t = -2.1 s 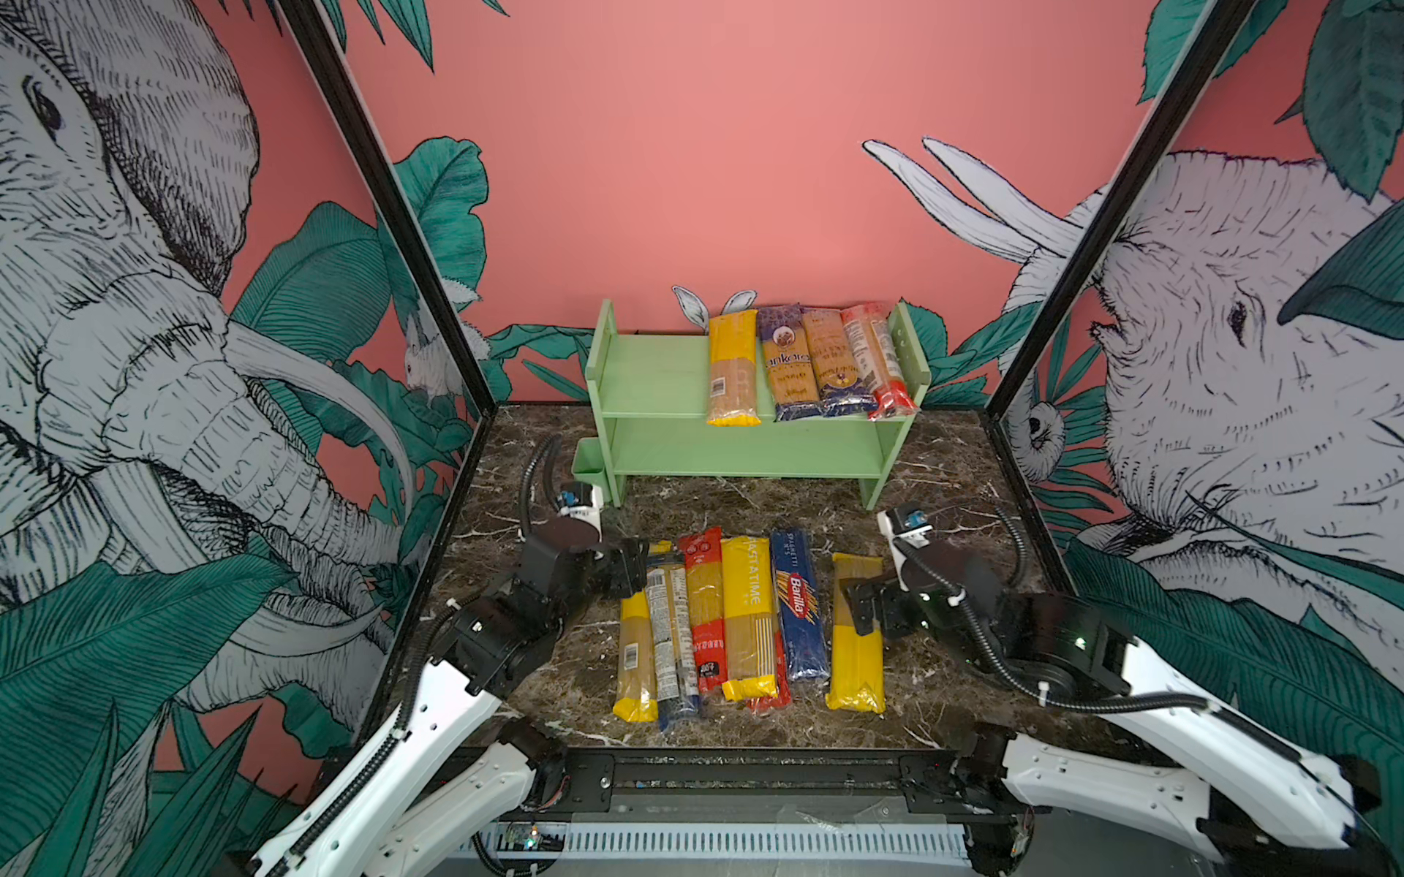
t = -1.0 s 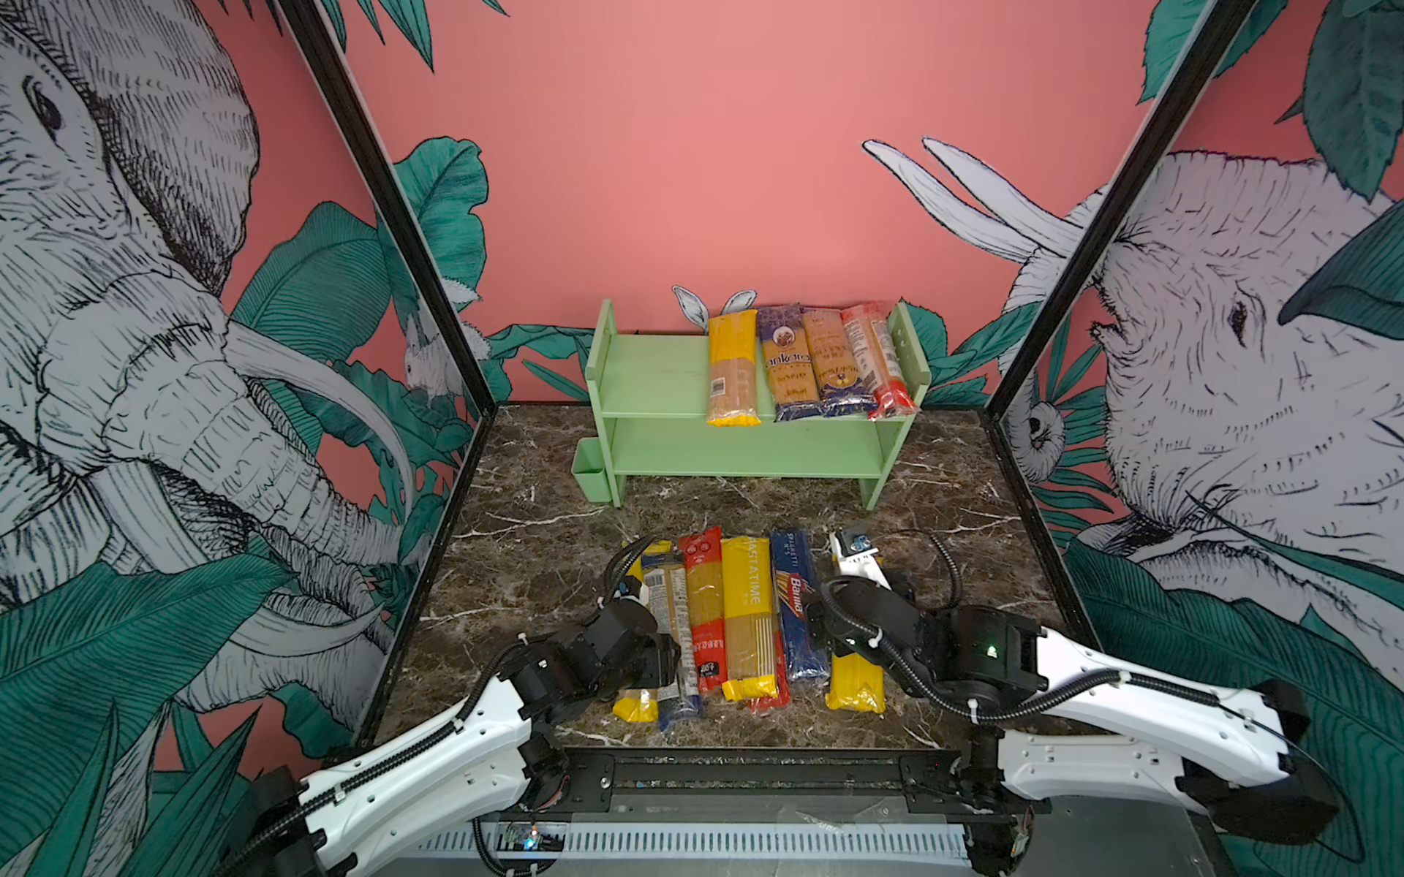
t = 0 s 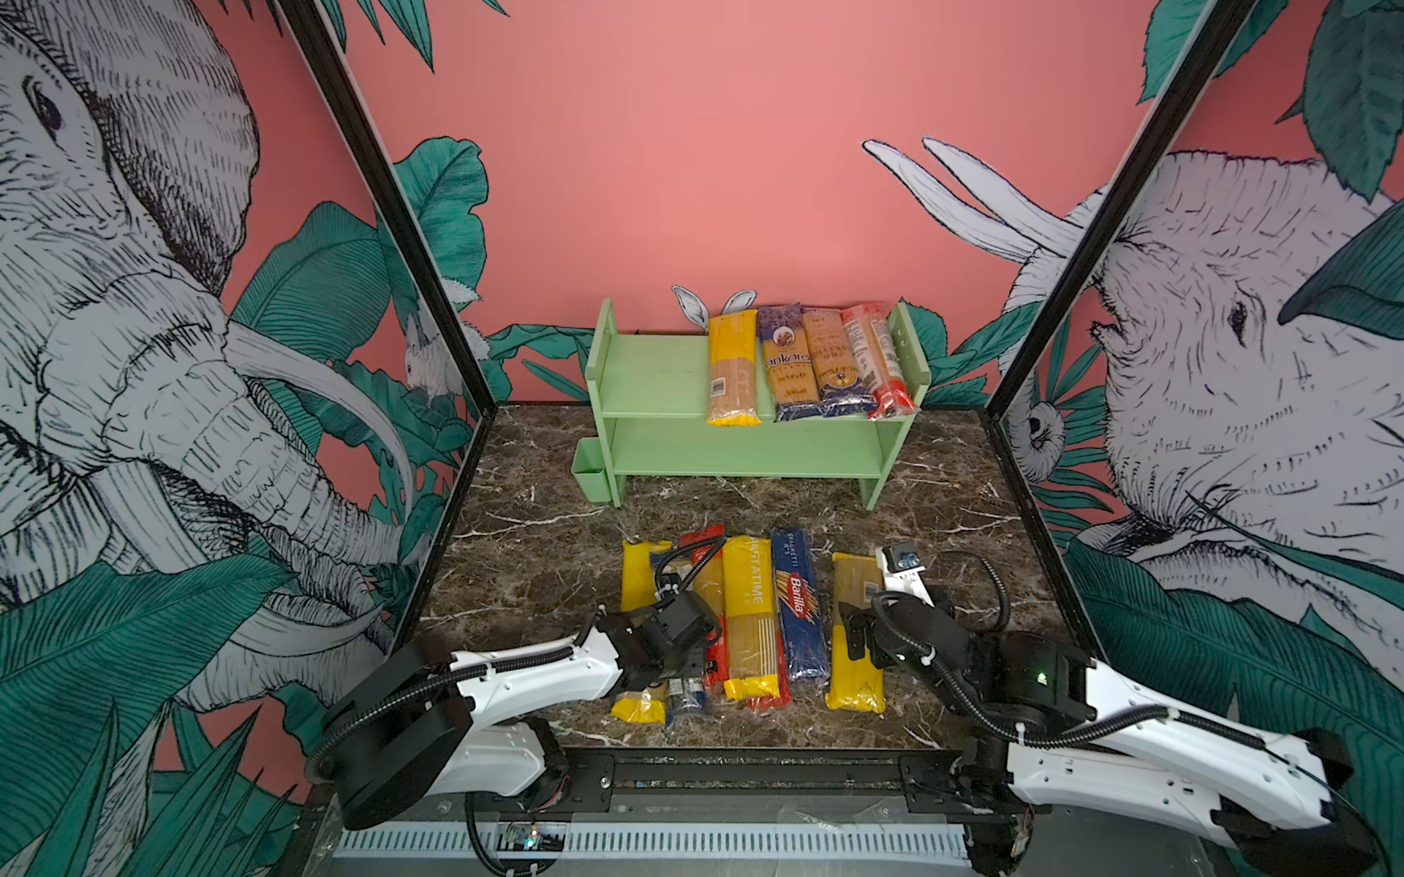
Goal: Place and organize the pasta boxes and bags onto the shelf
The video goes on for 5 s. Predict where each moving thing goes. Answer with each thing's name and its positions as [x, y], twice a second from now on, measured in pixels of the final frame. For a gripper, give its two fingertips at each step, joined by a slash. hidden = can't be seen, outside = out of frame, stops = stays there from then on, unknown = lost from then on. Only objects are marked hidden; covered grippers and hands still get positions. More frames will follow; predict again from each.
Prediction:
clear and navy spaghetti bag: [680, 634] [668, 633] [651, 597] [669, 474] [680, 391] [680, 348] [690, 332] [693, 342] [696, 359] stops
left gripper: [676, 631]/[715, 631] [662, 631]/[695, 633] [641, 605]/[668, 609] [658, 489]/[686, 493] [668, 403]/[697, 406] [667, 352]/[696, 353] [674, 334]/[703, 334] [677, 333]/[704, 333] [680, 336]/[707, 336] [684, 338]/[715, 337] [688, 340]/[722, 337]
right gripper: [842, 607]/[867, 605] [839, 606]/[863, 603] [838, 605]/[862, 603] [839, 588]/[865, 587] [843, 563]/[870, 562] [848, 538]/[876, 534] [859, 527]/[887, 523] [867, 524]/[896, 522] stops

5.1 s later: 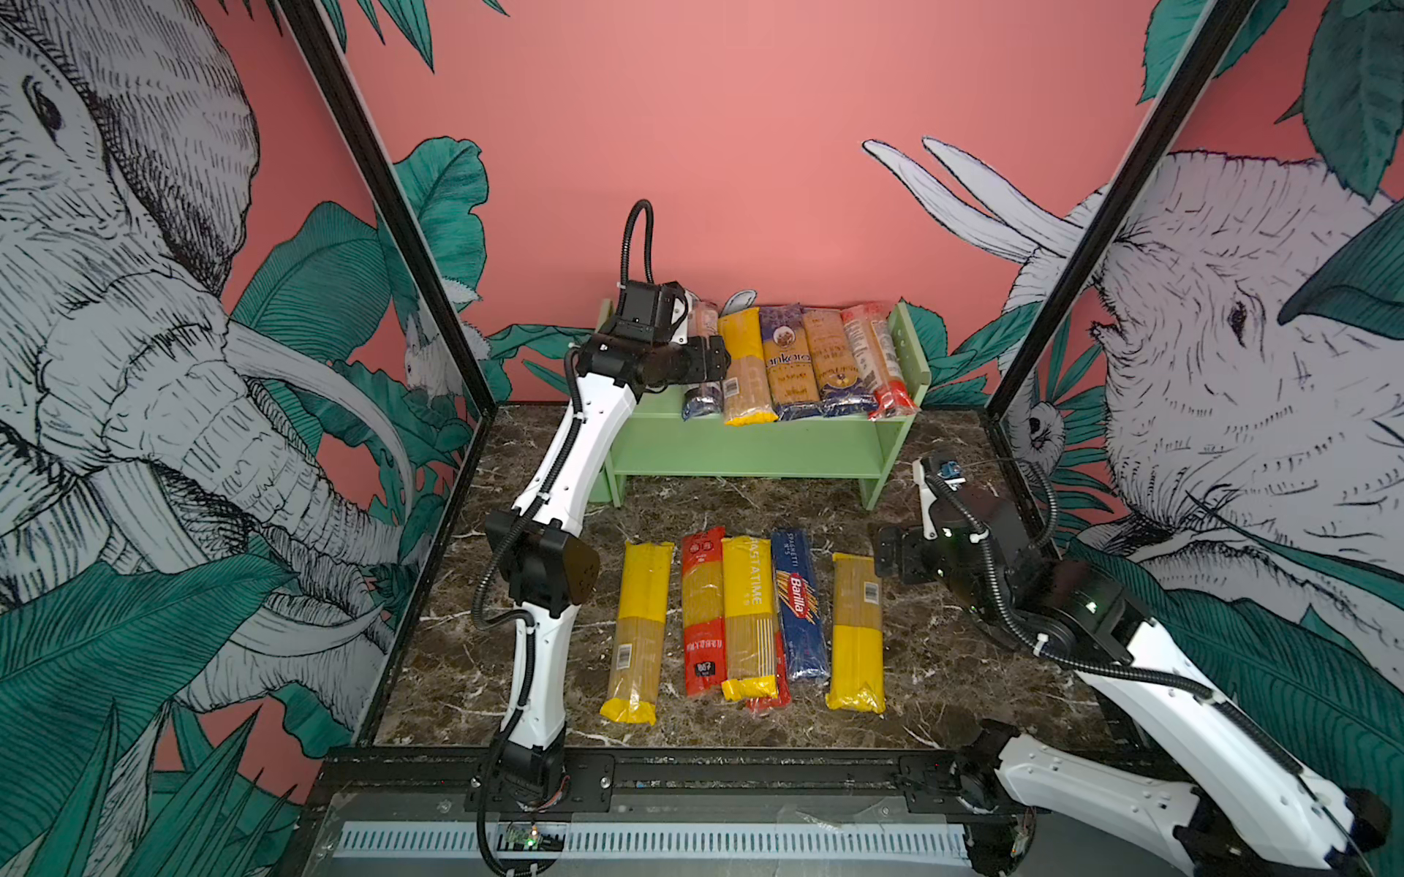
yellow spaghetti bag with barcode: [638, 631] [638, 631] [638, 631] [638, 631] [638, 631] [638, 631] [638, 631] [637, 630] [641, 571] [649, 473] [657, 375]
left gripper: [689, 340]/[724, 338] [662, 426]/[692, 423] [634, 515]/[660, 511] [621, 578]/[644, 575] [623, 603]/[644, 601] [628, 613]/[657, 611] [632, 618]/[676, 618] [629, 614]/[665, 615] [634, 555]/[666, 558] [644, 460]/[675, 464] [654, 365]/[685, 370]
right gripper: [875, 528]/[904, 528] [872, 544]/[900, 543] [862, 561]/[891, 558] [841, 572]/[868, 570] [829, 572]/[856, 568] [826, 573]/[852, 568] [827, 577]/[853, 572] [832, 578]/[858, 575] [834, 571]/[861, 569] [835, 558]/[862, 555] [836, 544]/[864, 542]

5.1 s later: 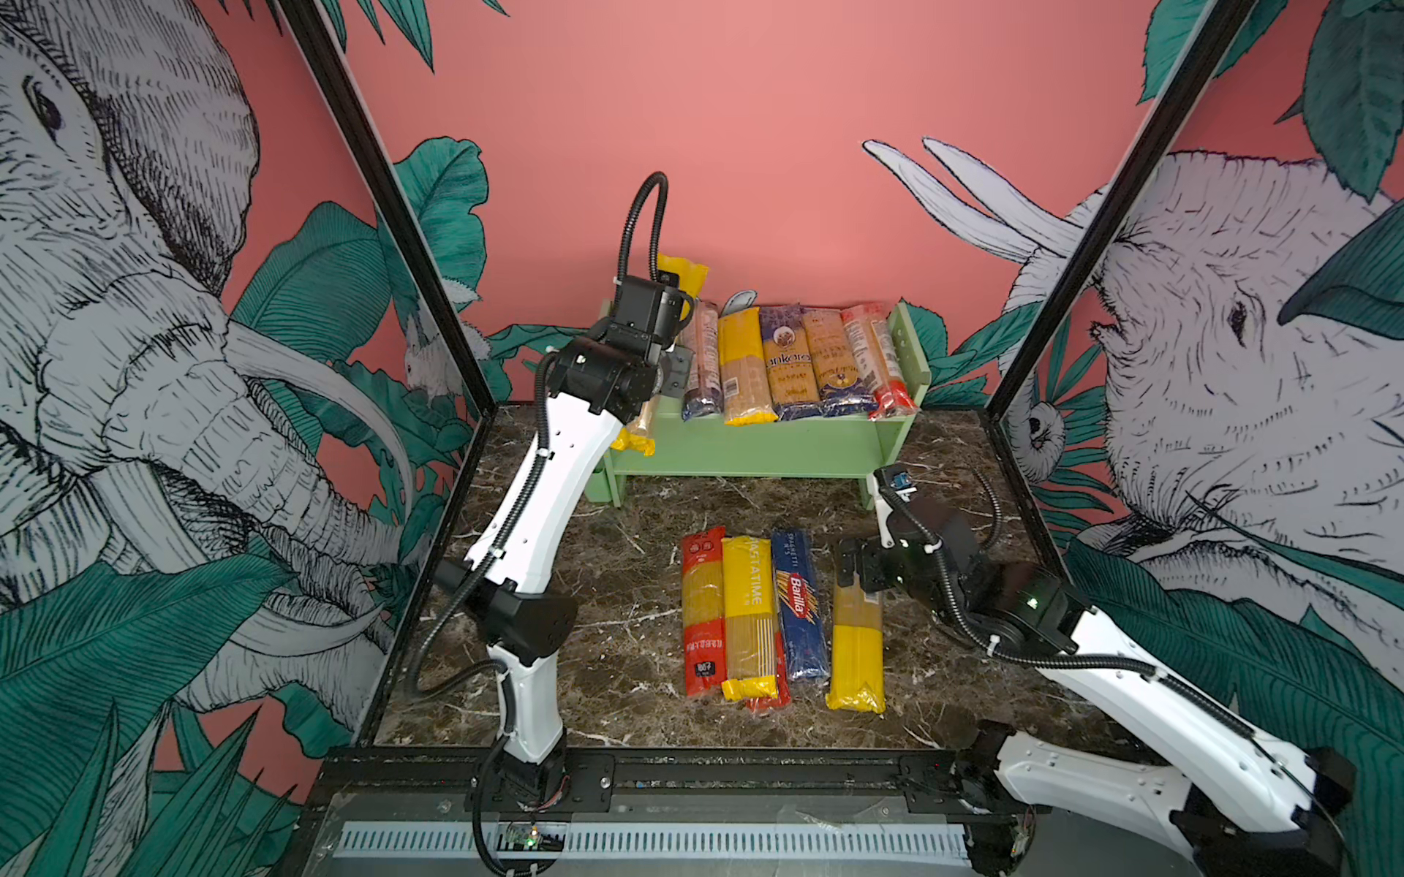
left gripper: [656, 346]/[687, 351] [664, 331]/[695, 334] [643, 319]/[673, 319] [642, 312]/[672, 312] [638, 327]/[662, 325] [638, 390]/[659, 386] [643, 501]/[665, 495] [651, 574]/[673, 571] [641, 603]/[664, 597] [625, 602]/[649, 592] [623, 600]/[648, 589]
right gripper: [836, 542]/[864, 539] [831, 530]/[860, 528] [831, 528]/[860, 526] [833, 530]/[861, 527] [839, 536]/[867, 534] [844, 550]/[873, 548] [826, 581]/[854, 579] [775, 620]/[802, 616] [738, 643]/[773, 637] [719, 653]/[763, 645] [742, 653]/[780, 646]

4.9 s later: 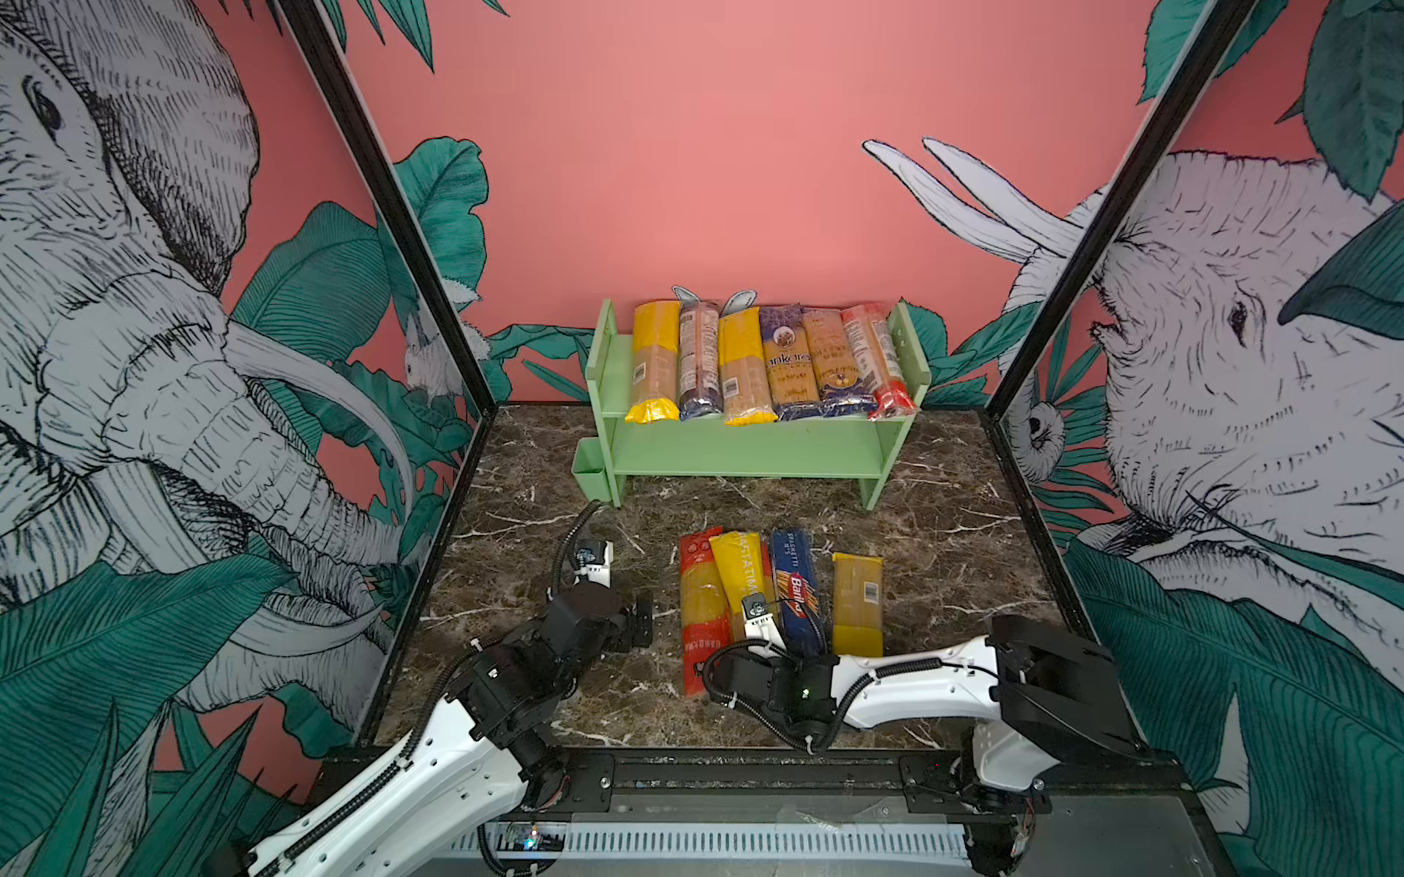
yellow spaghetti bag with white lettering: [750, 614] [781, 610] [813, 557] [836, 510] [842, 478] [842, 466] [841, 457] stops
left gripper: [623, 601]/[647, 590] [625, 596]/[649, 585] [632, 590]/[656, 580] [636, 585]/[660, 576] [638, 580]/[662, 571] [641, 573]/[665, 564] [641, 570]/[665, 561] [638, 569]/[662, 560] [631, 572]/[657, 563] stops
right gripper: [735, 653]/[772, 647] [772, 651]/[812, 642] [804, 594]/[840, 586] [825, 540]/[860, 534] [830, 505]/[864, 500] [831, 491]/[864, 487] [829, 480]/[862, 477] [827, 469]/[860, 467] stops

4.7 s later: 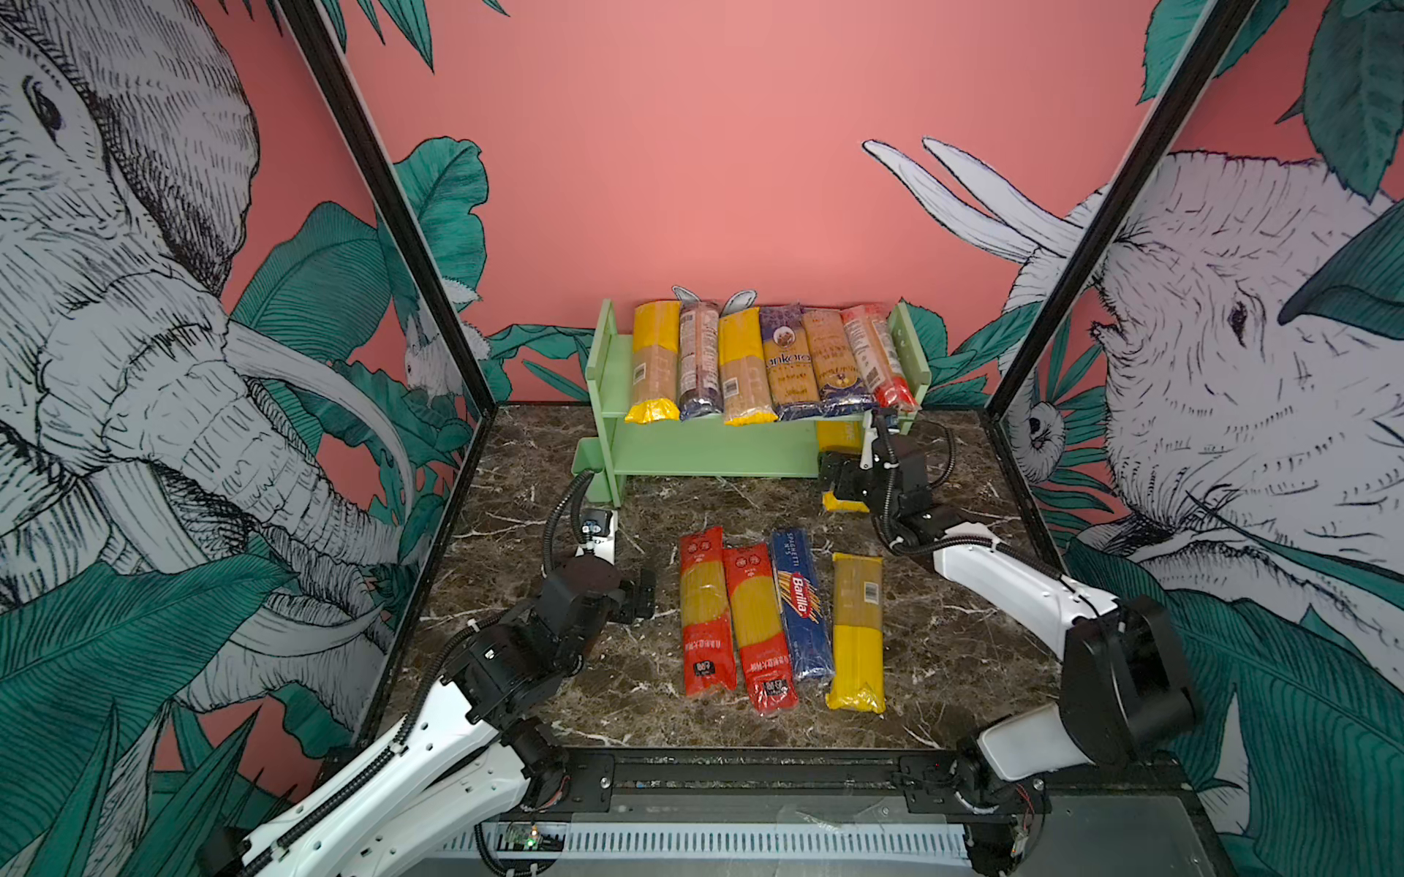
blue Barilla spaghetti bag: [798, 605] [798, 605] [798, 605] [798, 605] [798, 605] [798, 603] [797, 601] [813, 610] [825, 616] stops
red spaghetti bag: [757, 625] [757, 625] [757, 625] [757, 625] [757, 625] [756, 623] [755, 621] [770, 631] [781, 638] stops
left gripper: [625, 574]/[652, 566] [625, 577]/[652, 568] [652, 599]/[676, 592] [681, 615]/[705, 608] [688, 620]/[713, 613] [685, 619]/[709, 611] [681, 617]/[705, 608] stops
right gripper: [820, 454]/[862, 454] [836, 463]/[867, 465] [818, 585]/[851, 585] [791, 642]/[826, 637] [791, 653]/[826, 647] [788, 654]/[825, 648] [784, 655]/[823, 649] [804, 659]/[841, 651] [822, 661]/[857, 653] stops

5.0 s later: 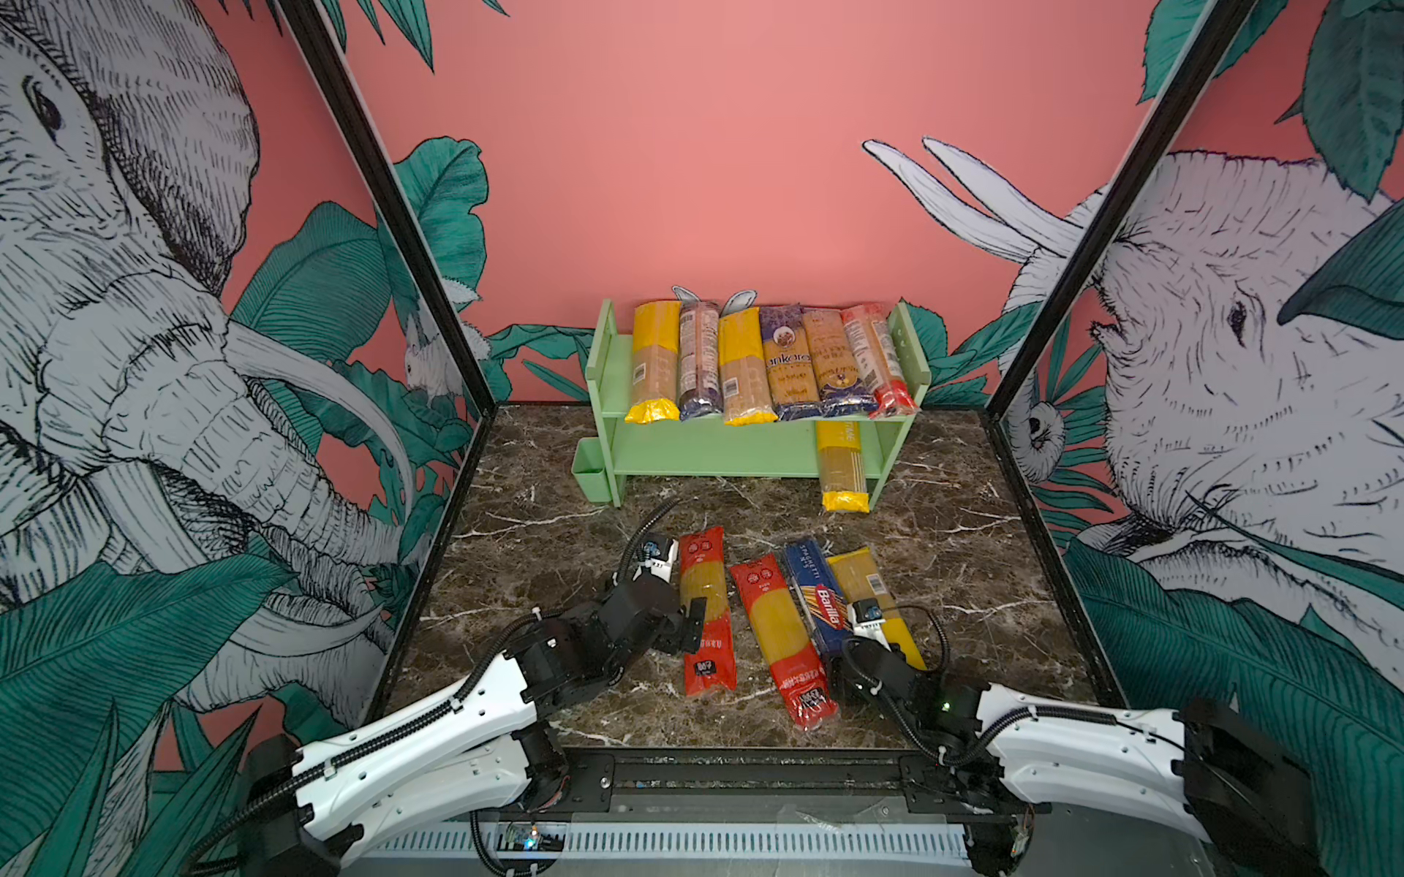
blue Barilla spaghetti bag: [825, 616] [829, 607] [825, 620] [811, 609] [787, 558] [776, 504] [784, 479] [793, 454] stops
left gripper: [678, 607]/[702, 599] [678, 607]/[702, 599] [669, 605]/[695, 596] [659, 603]/[686, 595] [644, 603]/[671, 597] [634, 605]/[660, 598] [632, 602]/[660, 594] [631, 599]/[659, 591] [630, 599]/[658, 590] stops
right gripper: [827, 658]/[862, 649] [827, 647]/[862, 638] [827, 662]/[862, 651] [815, 647]/[849, 634] [795, 608]/[829, 595] [772, 552]/[809, 539] [771, 515]/[808, 506] [776, 480]/[811, 475] [774, 466]/[811, 461] [757, 463]/[807, 460] [759, 458]/[807, 456]

